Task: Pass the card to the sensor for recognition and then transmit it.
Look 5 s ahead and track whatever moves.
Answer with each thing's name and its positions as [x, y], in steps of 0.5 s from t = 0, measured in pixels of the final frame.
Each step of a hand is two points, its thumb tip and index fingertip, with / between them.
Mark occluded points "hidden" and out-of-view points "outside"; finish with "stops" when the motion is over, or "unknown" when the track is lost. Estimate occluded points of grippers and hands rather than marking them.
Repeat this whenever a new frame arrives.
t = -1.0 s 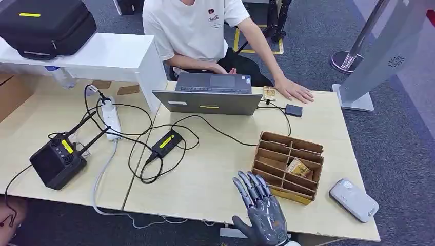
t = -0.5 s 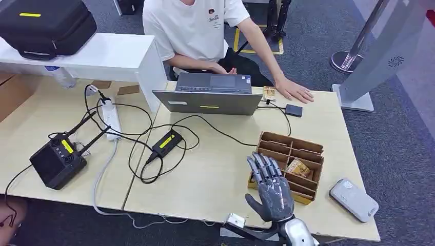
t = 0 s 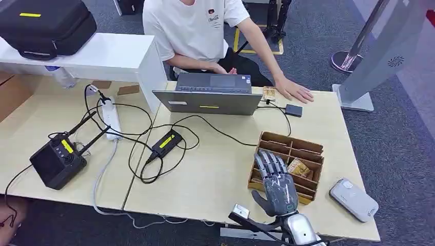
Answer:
robot hand: [254, 192]/[256, 156] [258, 192]/[260, 156] [263, 187]/[261, 173] [267, 186]/[265, 177] [272, 181]/[270, 172] [277, 174]/[275, 164] [281, 166]/[279, 156] [283, 161]/[280, 151] [284, 156]/[282, 146] [293, 133]/[291, 123] [325, 56]/[326, 45]
human hand on the right: [291, 99]/[307, 103] [291, 99]/[307, 103] [291, 99]/[307, 103] [291, 99]/[307, 103] [291, 99]/[306, 102] [291, 99]/[306, 102] [290, 100]/[305, 103] [287, 103]/[304, 107] [283, 107]/[302, 111] [283, 109]/[301, 113] [298, 95]/[306, 98]

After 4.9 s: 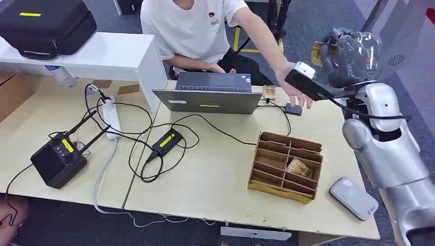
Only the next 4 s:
small yellow card: [324, 54] [324, 52] [313, 56] [278, 84] [273, 92] [273, 94] [270, 93] stops
robot hand: [324, 56]/[326, 45] [328, 56]/[329, 43] [318, 71]/[330, 23] [325, 79]/[338, 28] outside outside outside outside outside
human hand on the left: [233, 69]/[228, 75] [233, 69]/[228, 75] [233, 69]/[228, 75] [234, 69]/[229, 75] [237, 68]/[232, 75] [237, 70]/[231, 75] [227, 71]/[223, 75] [222, 71]/[219, 76] [220, 72]/[217, 77]
human hand on the right: [293, 106]/[302, 107] [319, 50]/[324, 64] [321, 54]/[313, 62] [280, 82]/[284, 85] [268, 90]/[279, 96] [265, 92]/[274, 98] [256, 85]/[266, 90] [239, 80]/[251, 86] [228, 77]/[241, 84]

